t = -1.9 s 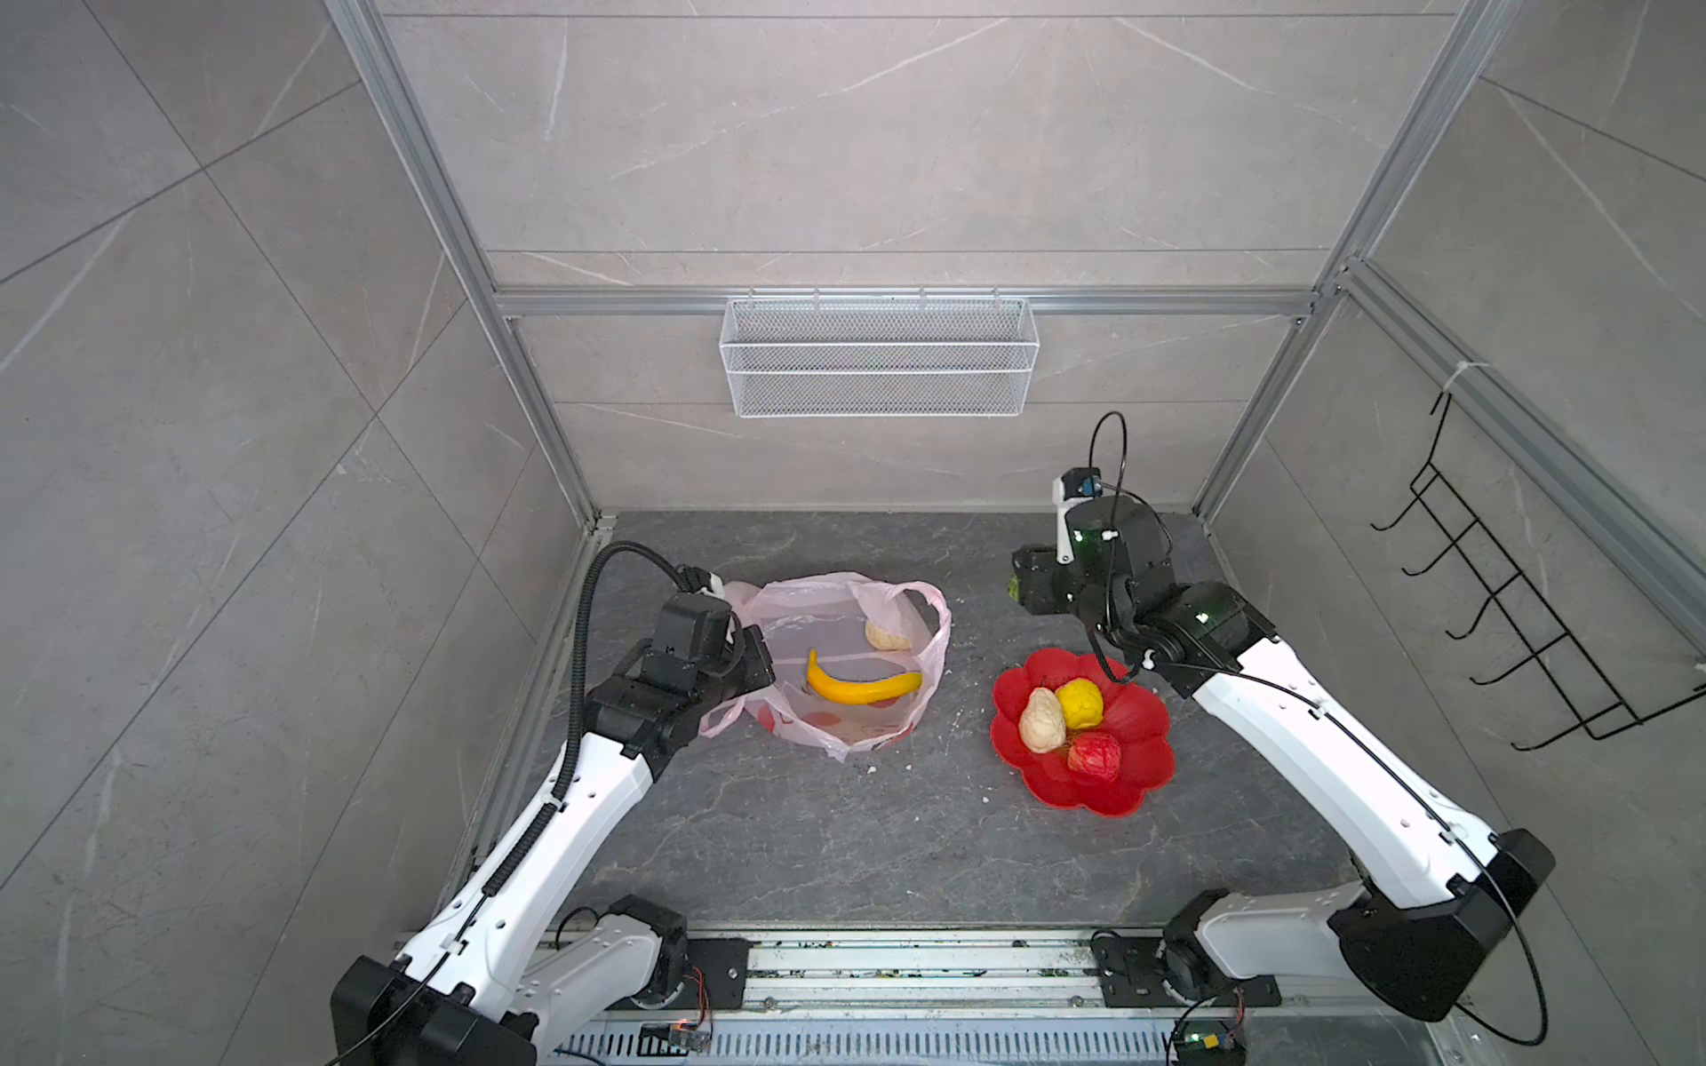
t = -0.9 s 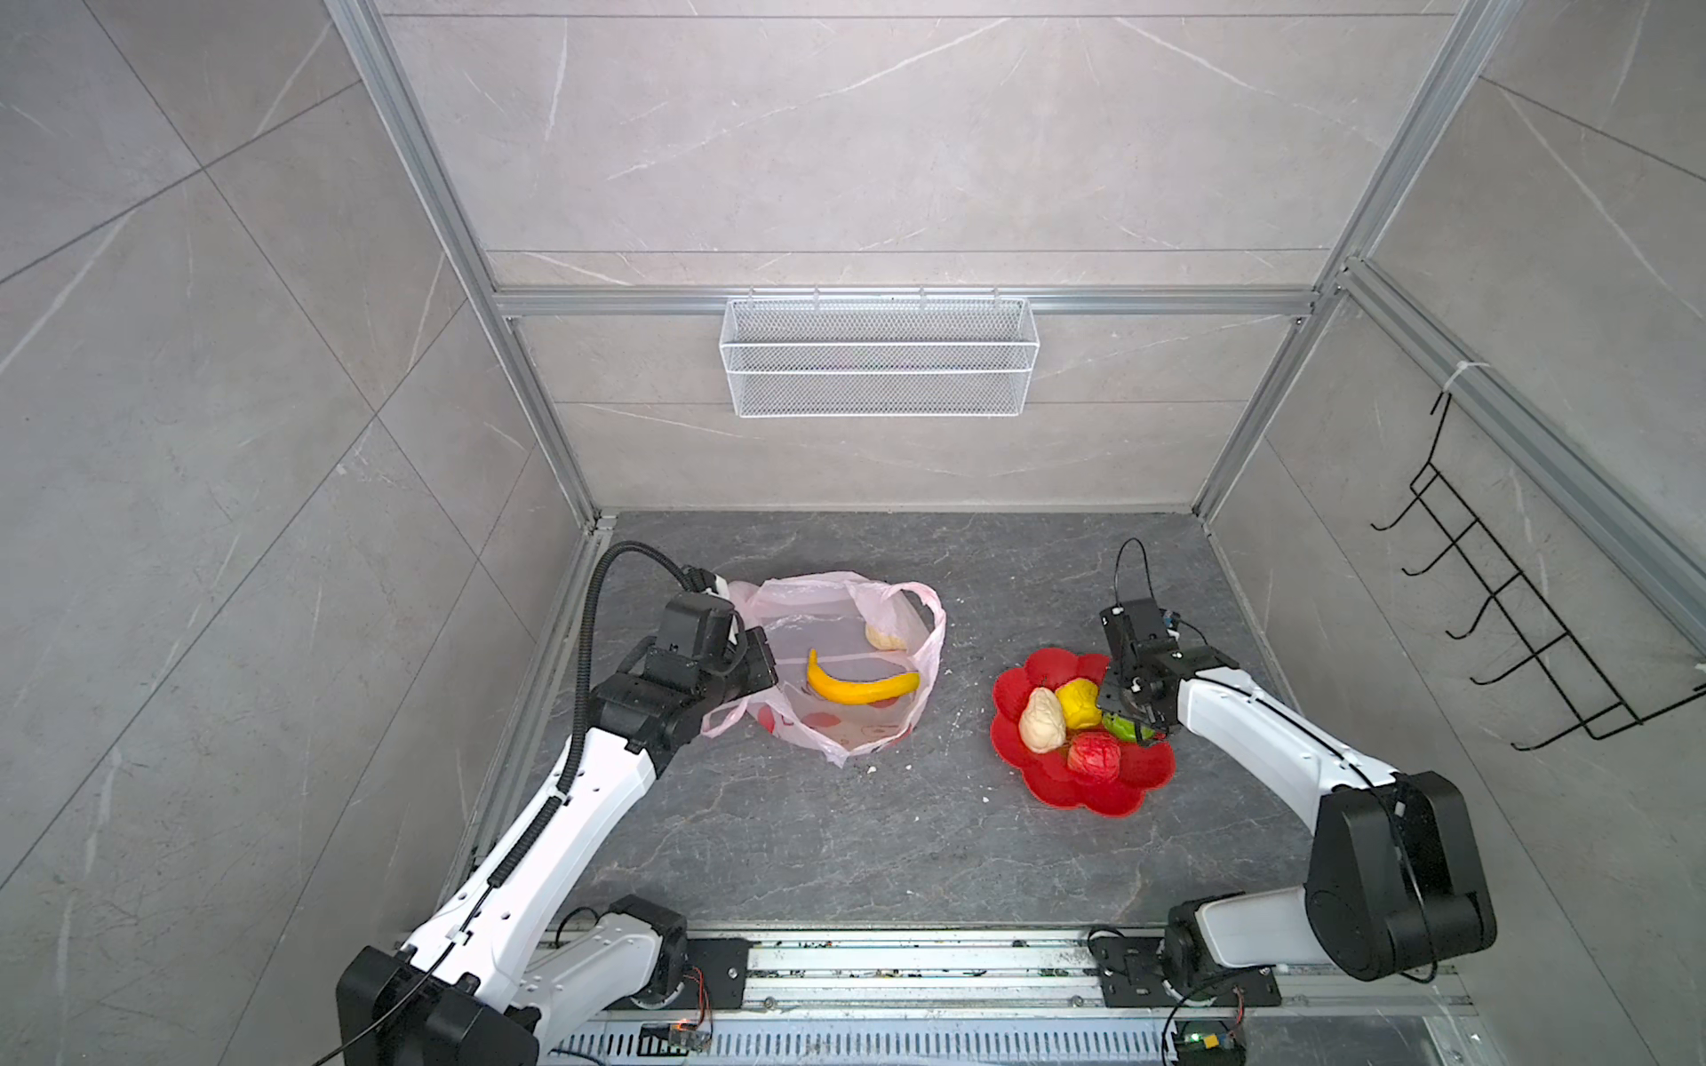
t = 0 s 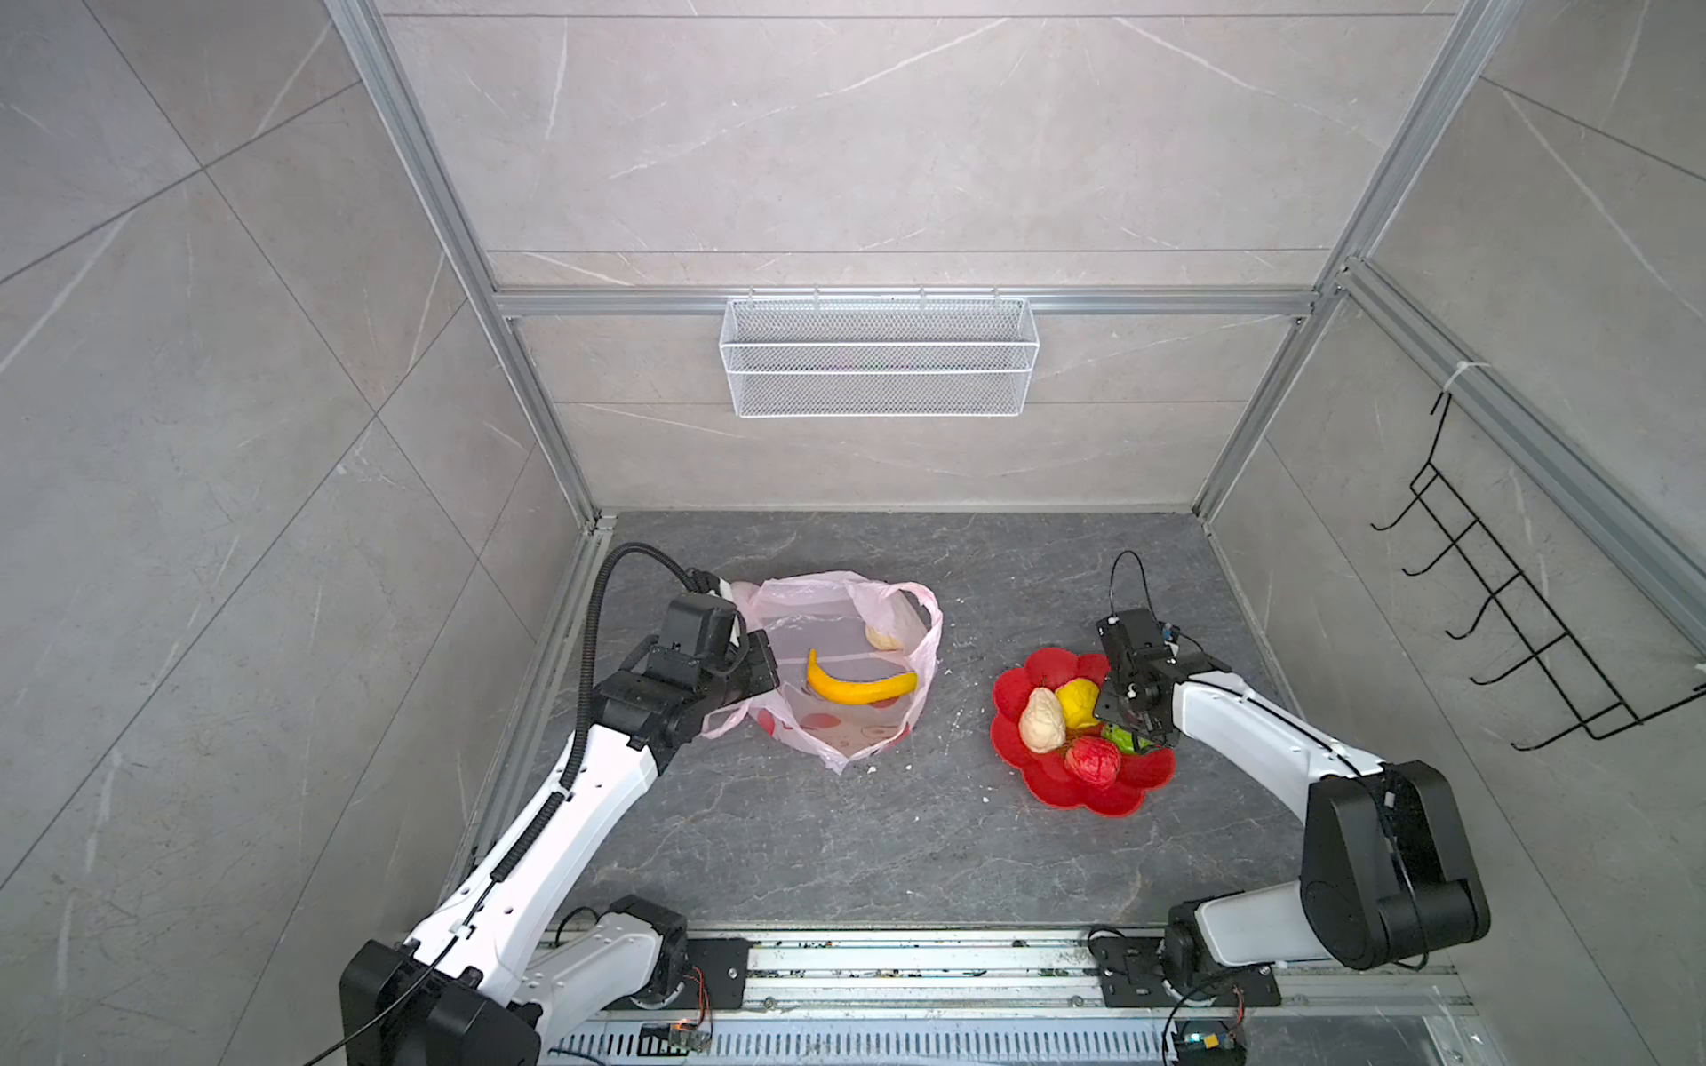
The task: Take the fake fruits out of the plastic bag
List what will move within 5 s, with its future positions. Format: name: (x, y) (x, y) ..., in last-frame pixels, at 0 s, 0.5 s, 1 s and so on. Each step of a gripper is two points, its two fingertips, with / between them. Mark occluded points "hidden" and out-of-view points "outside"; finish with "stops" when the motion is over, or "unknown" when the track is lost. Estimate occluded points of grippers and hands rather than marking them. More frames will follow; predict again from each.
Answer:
pink plastic bag: (829, 669) (829, 674) (826, 688) (810, 701) (813, 701) (821, 685) (824, 682) (828, 674) (832, 666) (832, 669) (848, 640)
round beige fake fruit: (888, 632) (887, 632) (882, 634) hidden hidden hidden hidden hidden hidden hidden (904, 597)
yellow fake banana: (856, 685) (854, 685) (844, 688) (837, 688) hidden hidden hidden hidden (869, 669) (866, 669) (874, 650)
left gripper: (765, 677)/(770, 672) (764, 689)/(770, 683) (762, 721)/(768, 716) (762, 754)/(768, 749) (760, 754)/(765, 749) (762, 749)/(768, 744) (765, 749)/(770, 744) (765, 732)/(770, 726) (765, 714)/(770, 709) (765, 714)/(770, 709) (781, 693)/(786, 688)
right gripper: (1106, 725)/(1144, 741) (1081, 701)/(1120, 707) (986, 680)/(975, 635) (850, 738)/(826, 693) (808, 749)/(784, 706) (834, 720)/(810, 688) (837, 720)/(813, 688) (864, 684)/(842, 646) (890, 648)/(872, 605) (872, 645)/(856, 608) (893, 592)/(874, 557)

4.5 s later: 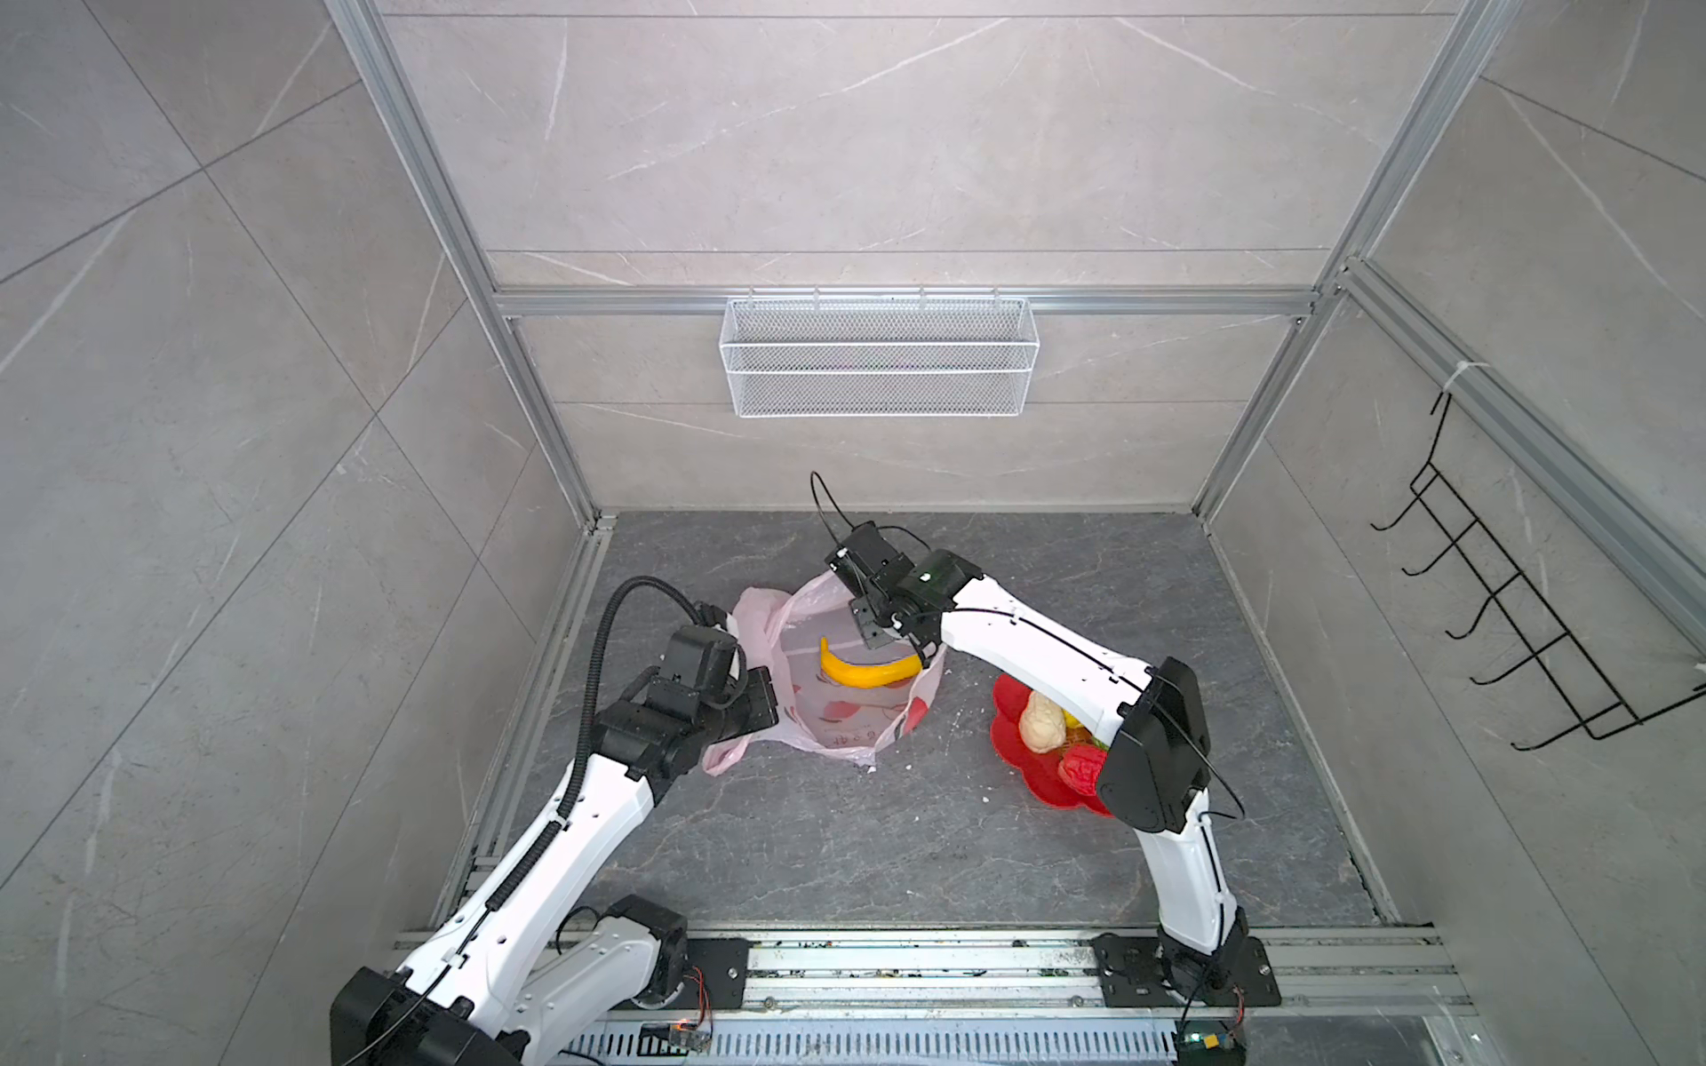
round beige fake fruit: hidden (904, 597) (875, 641) (872, 653) (874, 653) (874, 653) hidden hidden hidden hidden hidden
left gripper: (765, 714)/(770, 709) (781, 693)/(786, 688) (785, 677)/(791, 672) (780, 705)/(785, 699) (775, 718)/(780, 713) (773, 715)/(778, 710) (772, 718)/(778, 712) (771, 719)/(776, 714) (772, 708)/(777, 703) stops
right gripper: (872, 645)/(856, 608) (893, 592)/(874, 557) (877, 645)/(854, 608) (888, 701)/(866, 663) (889, 755)/(867, 713) (880, 785)/(854, 742) (849, 750)/(816, 715) (856, 711)/(821, 692) (865, 681)/(830, 671) (869, 666)/(835, 658) (871, 664)/(836, 658)

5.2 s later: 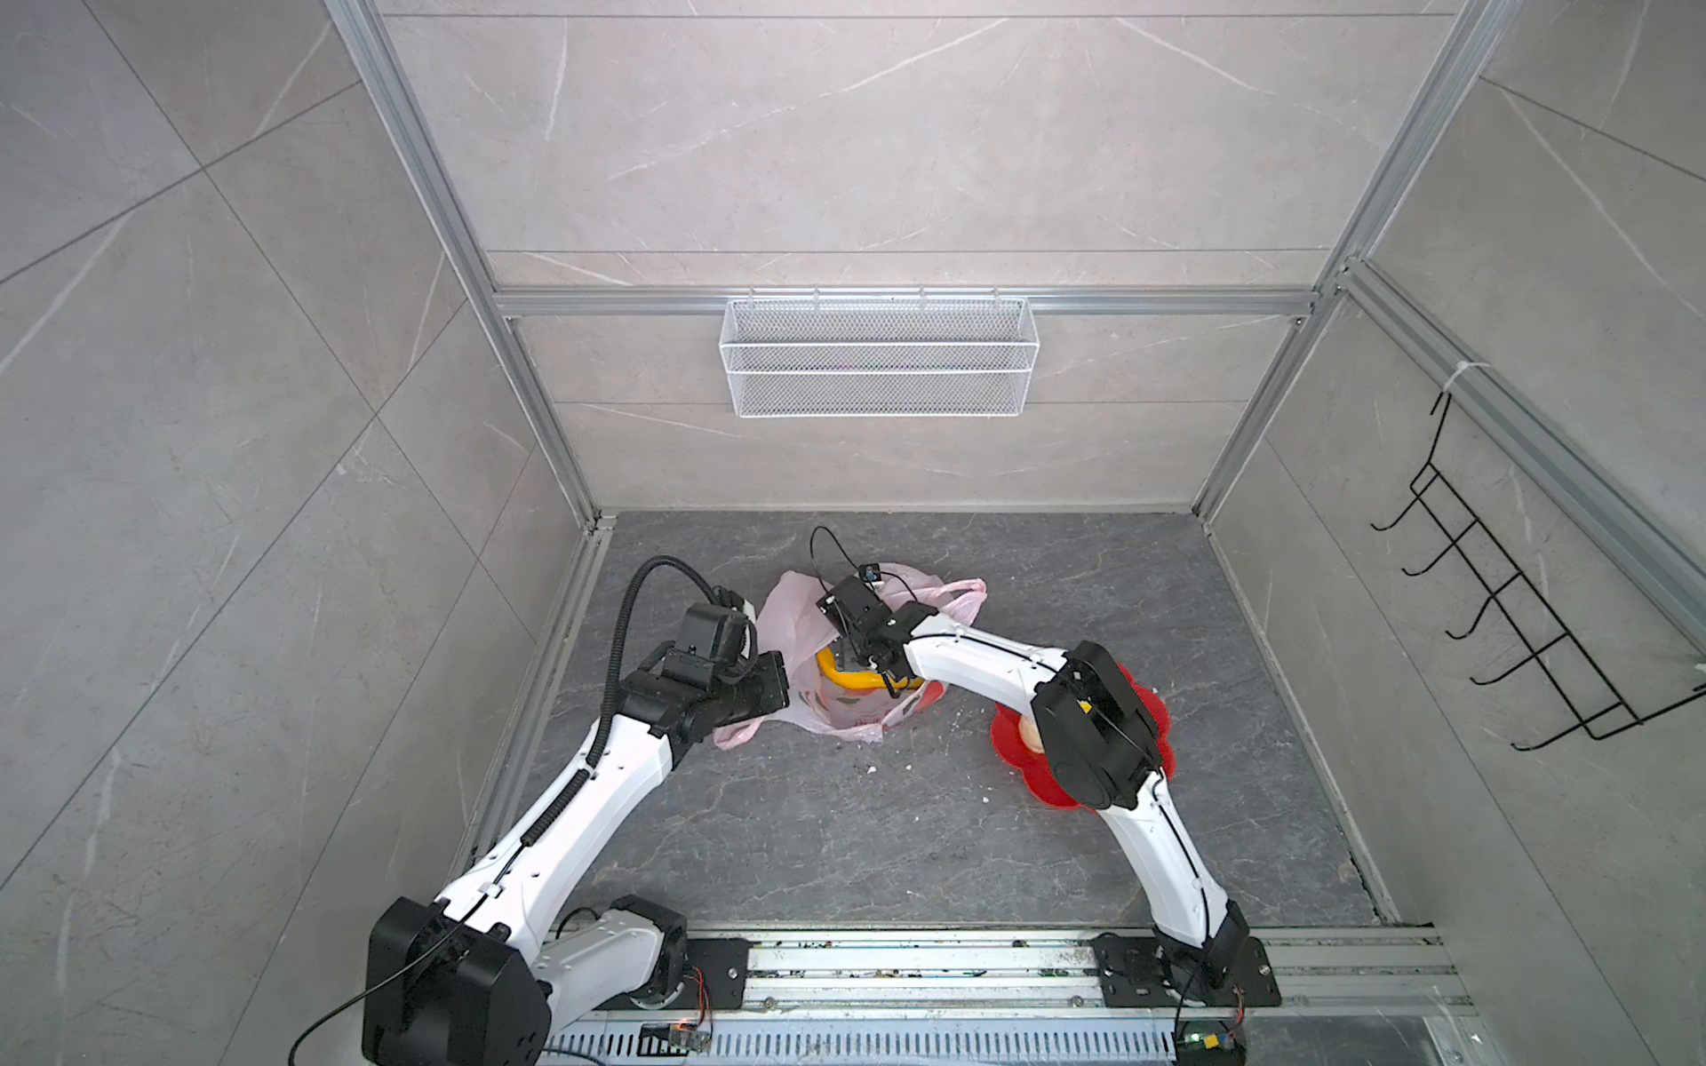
round beige fake fruit: hidden hidden hidden hidden hidden hidden hidden hidden (984, 552) (1029, 590) (1091, 642)
right gripper: (872, 664)/(837, 658) (872, 663)/(838, 657) (872, 661)/(840, 656) (873, 662)/(841, 657) (875, 663)/(843, 657) (871, 676)/(842, 659) (858, 698)/(835, 665) (863, 684)/(842, 641) (950, 606)/(937, 564) (1021, 606)/(1026, 586) (1075, 640)/(1103, 648)

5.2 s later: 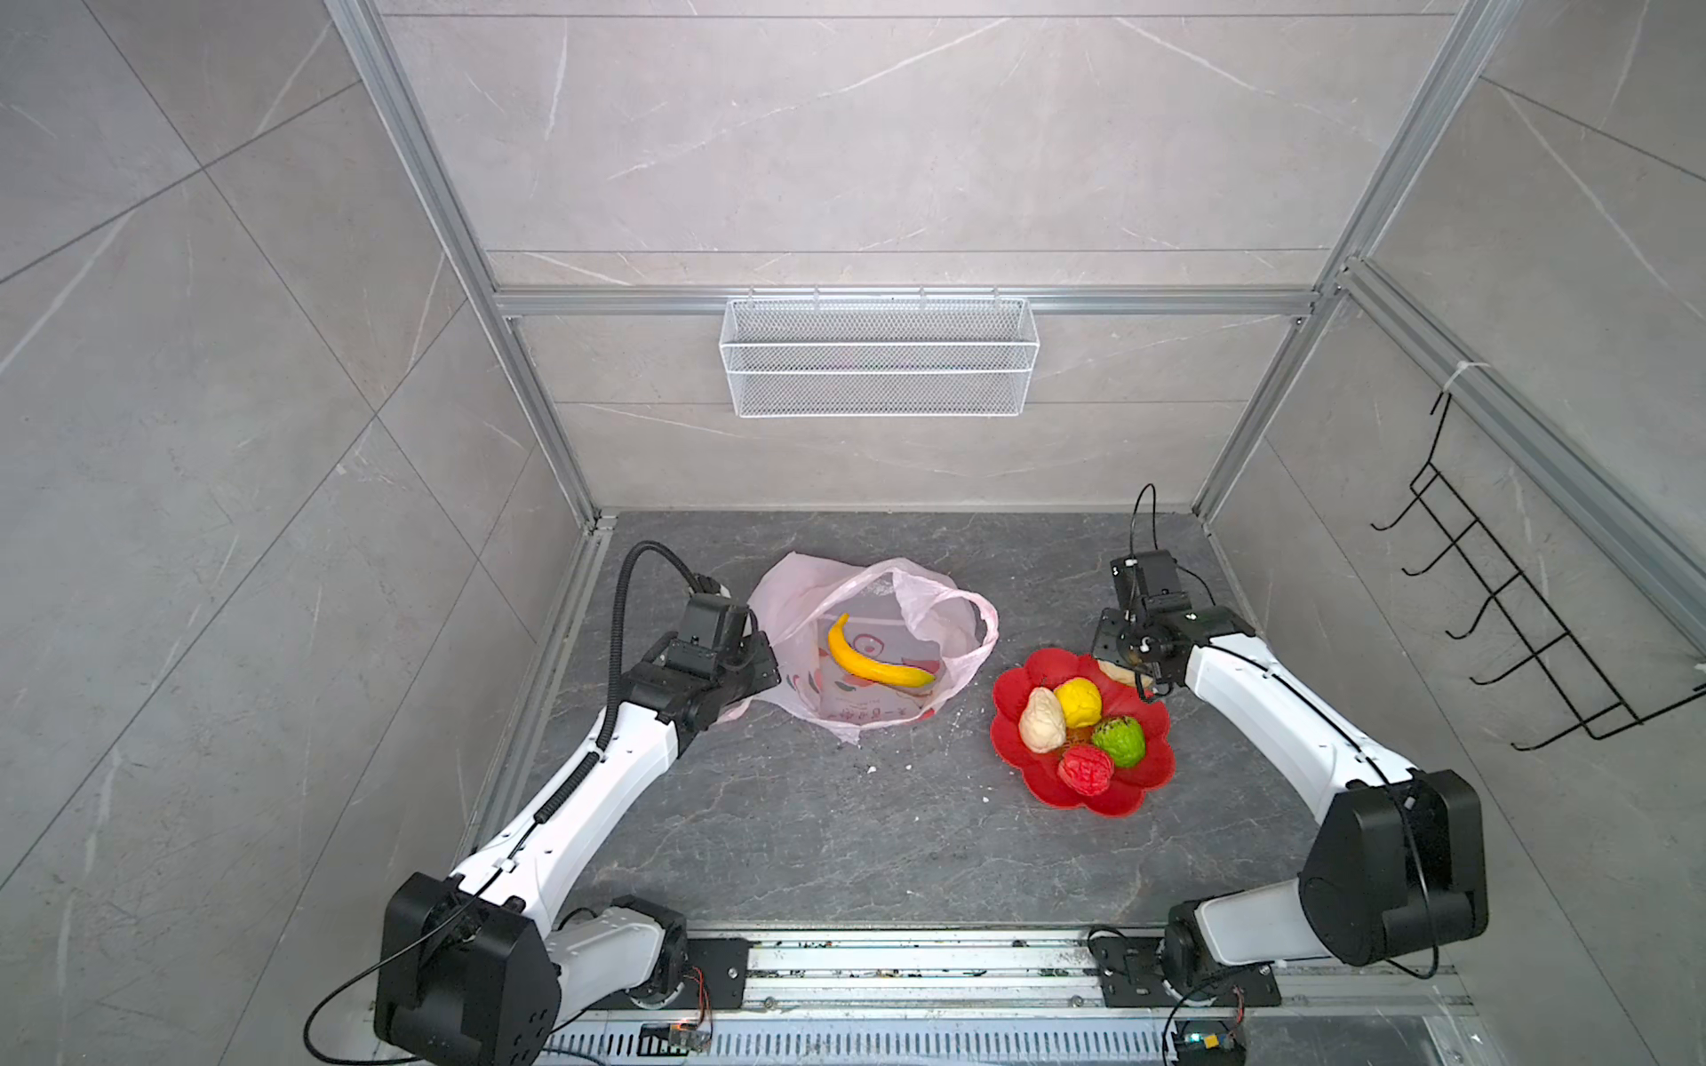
right gripper: (1101, 656)/(1138, 677) (1096, 667)/(1132, 690) (1092, 678)/(1127, 702) (1090, 676)/(1129, 701) (1088, 659)/(1139, 691) (1046, 666)/(1078, 683) (957, 700)/(937, 678) (890, 724)/(855, 695) (870, 737)/(835, 714) (882, 730)/(850, 712) (877, 714)/(842, 690)

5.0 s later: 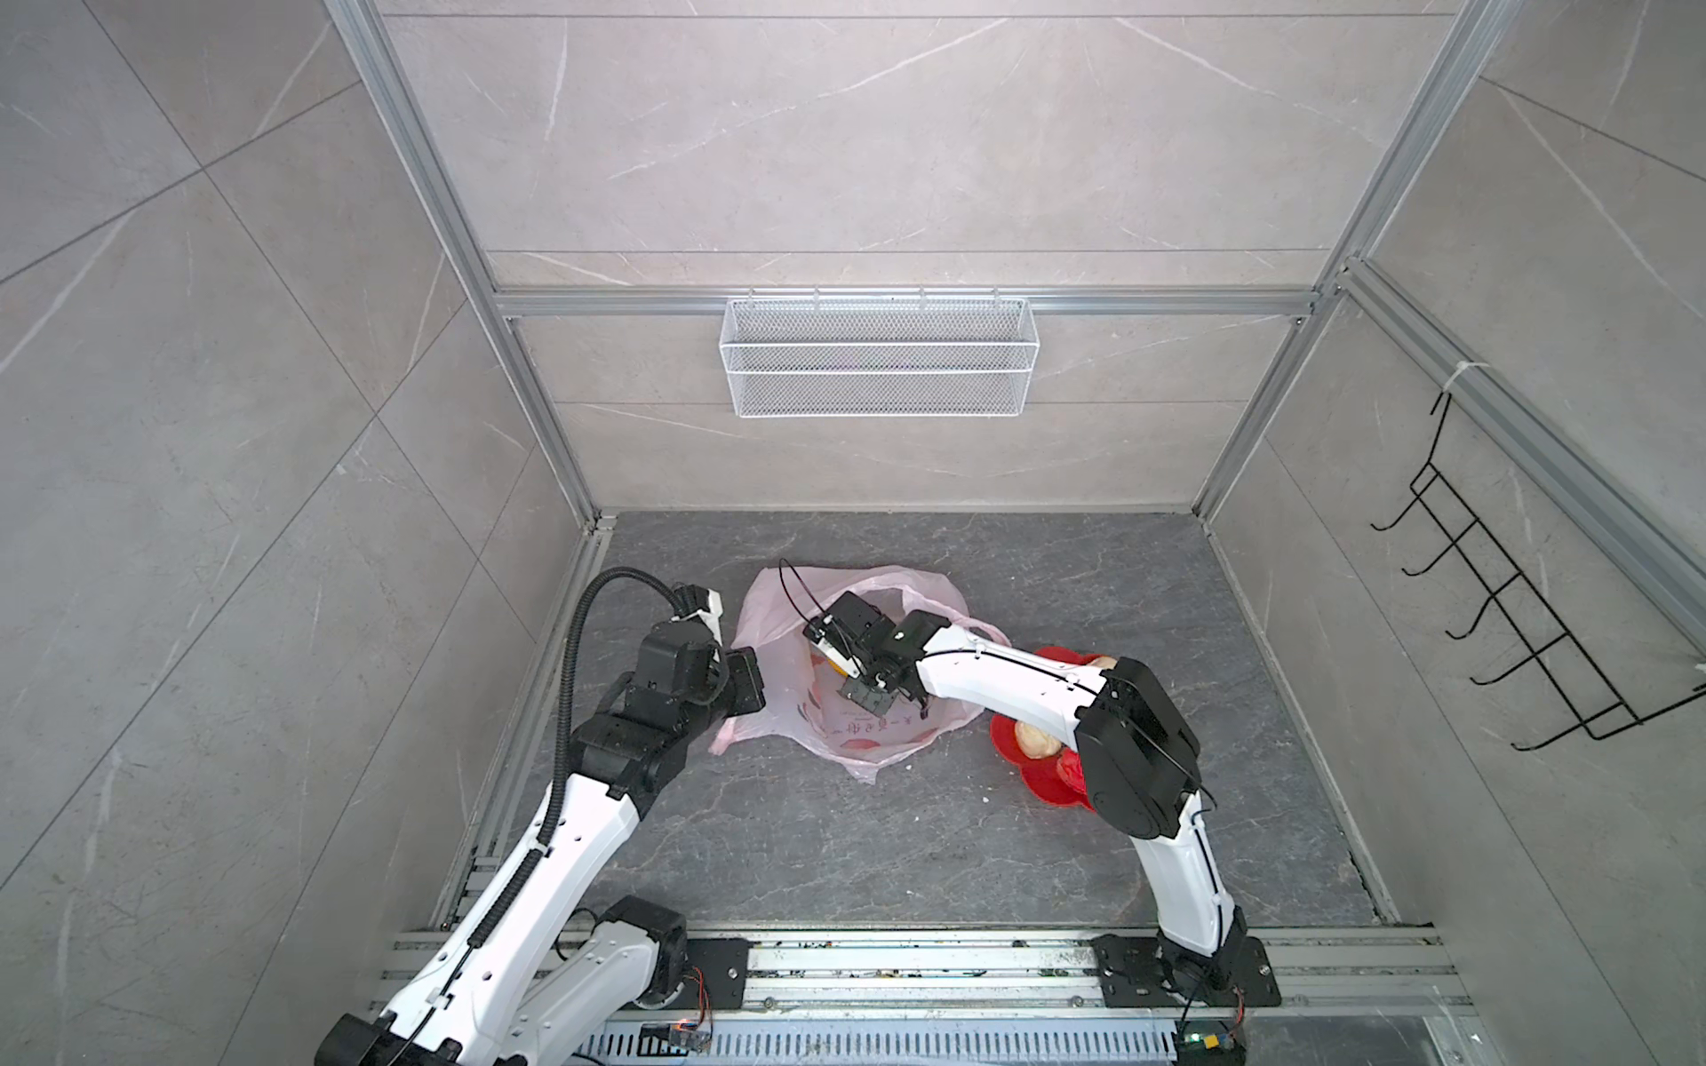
pink plastic bag: (856, 666) (856, 663) (856, 660) (851, 650) (846, 645) (842, 650) (840, 661) (839, 659) (838, 652) (837, 645) (823, 636)
yellow fake banana: (861, 669) (860, 668) (857, 666) (845, 659) (847, 660) (856, 671) (854, 674) (849, 659) (858, 649) (866, 638) (963, 596)
left gripper: (754, 701)/(760, 696) (756, 708)/(761, 702) (757, 714)/(762, 709) (757, 716)/(762, 711) (757, 717)/(762, 712) (760, 717)/(765, 712) (760, 720)/(765, 714) (759, 715)/(764, 710) (755, 691)/(760, 686) (751, 668)/(756, 662) (725, 638)/(730, 633)
right gripper: (877, 714)/(842, 690) (870, 705)/(838, 679) (863, 694)/(834, 668) (850, 682)/(838, 651) (848, 682)/(846, 650) (849, 690)/(855, 657) (841, 696)/(852, 661) (837, 683)/(852, 648) (849, 674)/(863, 638) (861, 665)/(873, 628) (954, 621)/(973, 586)

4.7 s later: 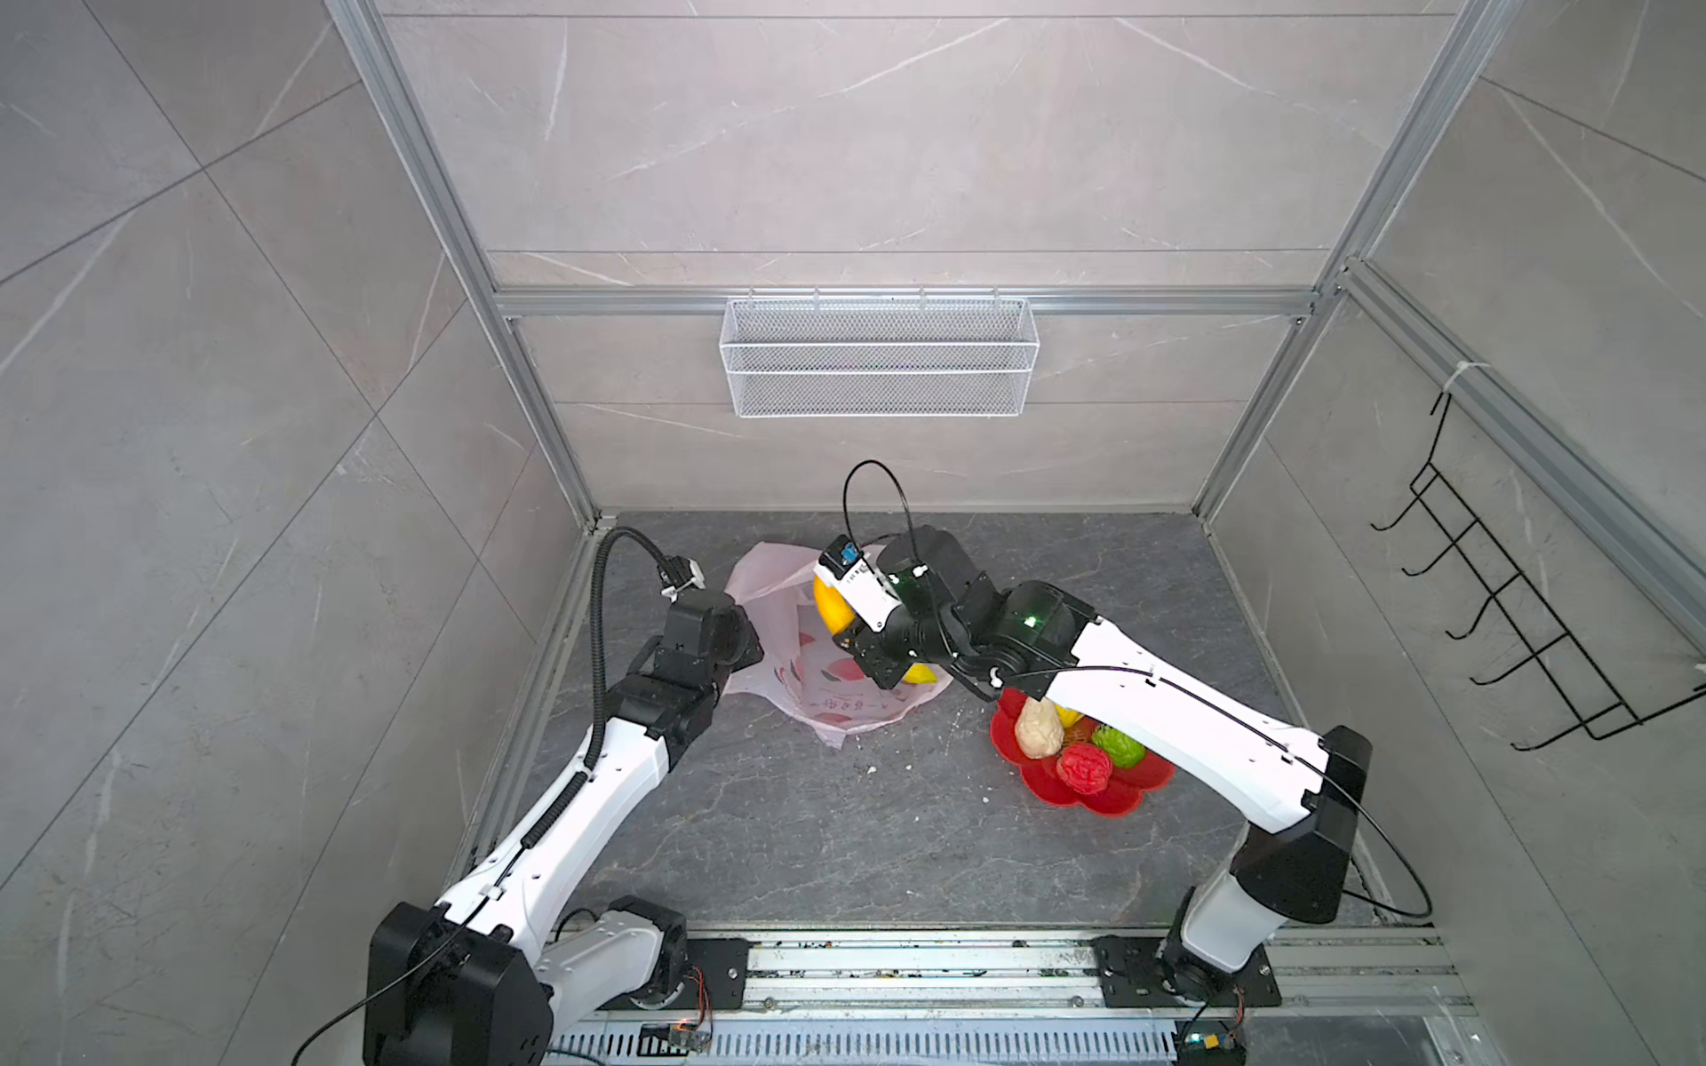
pink plastic bag: (837, 642) (817, 629) (819, 603) (852, 570) (883, 557) stops
yellow fake banana: (869, 634) (1009, 596) (1071, 659) (1077, 710) (1077, 725) (1075, 725) (1072, 729) (1072, 736) (1072, 734) (1073, 726) (1074, 720)
left gripper: (749, 658)/(754, 653) (723, 636)/(729, 631) (761, 654)/(767, 649) (822, 645)/(827, 638) (877, 635)/(882, 615) (872, 641)/(878, 602) (830, 680)/(837, 634) (799, 693)/(805, 642) (798, 691)/(803, 640) (802, 679)/(807, 628) (805, 669)/(810, 618)
right gripper: (866, 661)/(877, 624) (995, 617)/(1018, 586) (1042, 664)/(1074, 650) (1050, 708)/(1085, 703) (1050, 717)/(1085, 712) (1048, 717)/(1083, 714) (1045, 721)/(1080, 719) (1044, 727)/(1084, 728) (1051, 720)/(1101, 727) (1110, 698)/(1154, 723) (1157, 680)/(1197, 720)

